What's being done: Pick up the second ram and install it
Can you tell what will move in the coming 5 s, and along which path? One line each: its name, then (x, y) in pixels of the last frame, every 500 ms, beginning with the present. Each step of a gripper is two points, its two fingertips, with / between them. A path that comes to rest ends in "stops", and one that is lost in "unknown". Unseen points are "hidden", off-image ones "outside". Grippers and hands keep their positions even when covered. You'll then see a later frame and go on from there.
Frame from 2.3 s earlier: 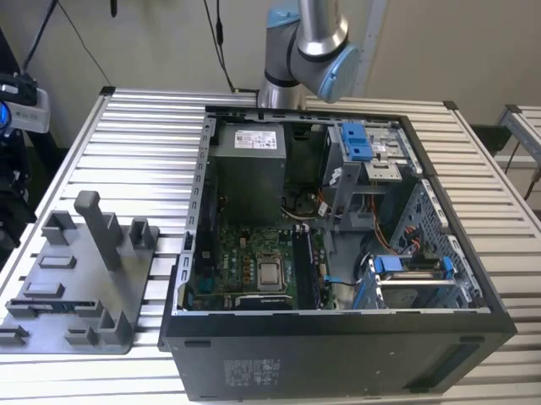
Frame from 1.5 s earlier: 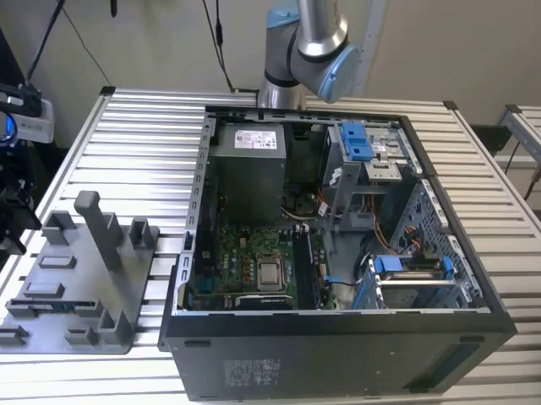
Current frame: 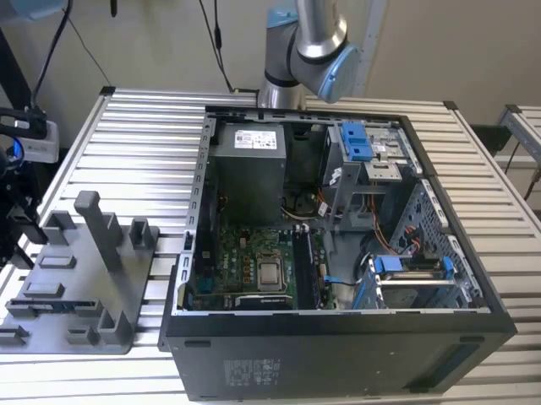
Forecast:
black two-finger gripper: (31, 267)/(46, 242) (34, 272)/(48, 247) (36, 279)/(50, 254) (38, 286)/(52, 260) (41, 291)/(54, 265) (44, 294)/(57, 269) (47, 299)/(59, 273) (49, 303)/(61, 278) (51, 307)/(63, 282) (52, 311)/(64, 286) (53, 315)/(65, 290)

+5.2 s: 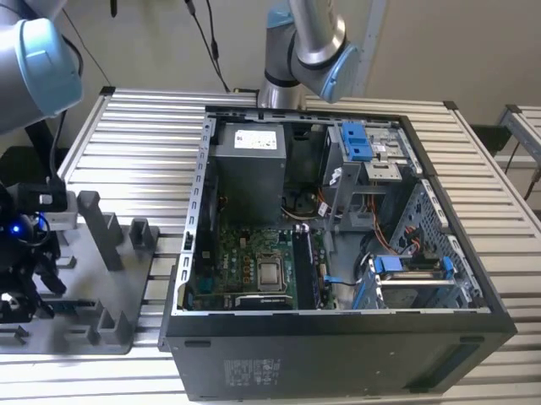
RAM stick: (53, 307) (53, 307) (54, 306) (54, 305) (54, 305) (54, 305) (54, 305) (54, 304) (52, 300) (50, 295) (48, 292)
black two-finger gripper: (53, 316)/(65, 292) (53, 317)/(65, 293) (55, 313)/(63, 297) (58, 306)/(61, 302) (58, 306)/(61, 302) (58, 306)/(61, 302) (58, 306)/(60, 302) (57, 305)/(59, 300) (54, 300)/(57, 296) (51, 296)/(53, 292) (47, 292)/(50, 288)

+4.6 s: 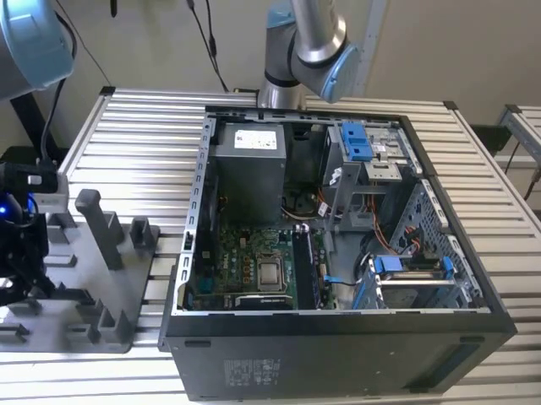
RAM stick: (49, 294) (47, 291) (45, 287) (42, 283) (40, 280) (37, 277) (34, 273) (31, 269) (28, 264) (23, 258) (17, 251)
black two-finger gripper: (50, 295)/(52, 291) (47, 291)/(49, 287) (44, 287)/(46, 283) (41, 283)/(43, 278) (38, 279)/(41, 275) (35, 276)/(38, 272) (32, 272)/(35, 268) (29, 268)/(32, 264) (25, 264)/(28, 259) (21, 258)/(23, 253) (15, 250)/(17, 246)

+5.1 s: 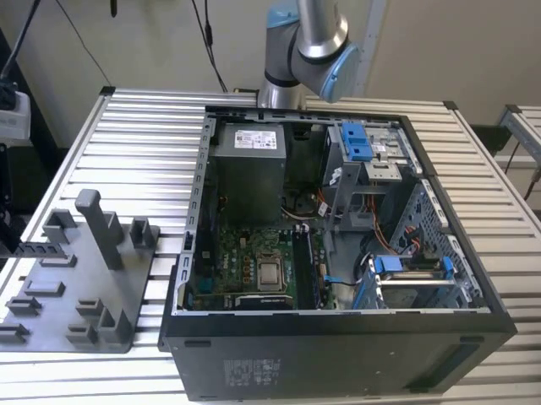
RAM stick: (16, 250) (9, 242) (3, 232) (0, 220) (0, 208) (0, 197) (0, 185) (0, 173) (0, 169) stops
black two-finger gripper: (14, 249)/(16, 245) (7, 241)/(9, 237) (2, 235)/(4, 231) outside outside outside outside outside outside outside outside

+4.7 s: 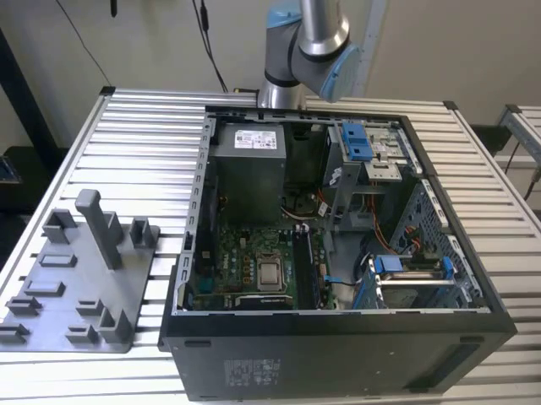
RAM stick: (0, 169) (0, 168) (1, 168) (4, 168) (23, 168) (43, 168) (62, 168) (82, 168) (102, 168) (122, 168) (142, 168)
black two-finger gripper: outside outside outside (0, 169)/(1, 165) (17, 169)/(20, 165) (36, 169)/(40, 165) (56, 169)/(60, 165) (76, 169)/(79, 165) (97, 169)/(100, 165) (118, 169)/(121, 165) (139, 169)/(141, 165)

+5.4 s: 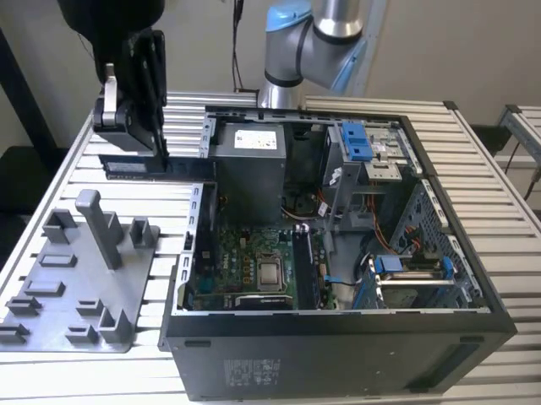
RAM stick: (158, 168) (175, 169) (197, 169) (219, 169) (237, 169) (257, 169) (277, 169) (292, 169) (306, 169) (319, 169) (333, 170)
black two-finger gripper: (156, 170)/(158, 165) (172, 170)/(175, 165) (195, 170)/(197, 165) (217, 170)/(219, 165) (237, 170)/(238, 165) (257, 170)/(258, 166) (277, 170)/(278, 166) (293, 171)/(292, 166) (307, 171)/(306, 167) (321, 171)/(320, 167) (335, 171)/(334, 167)

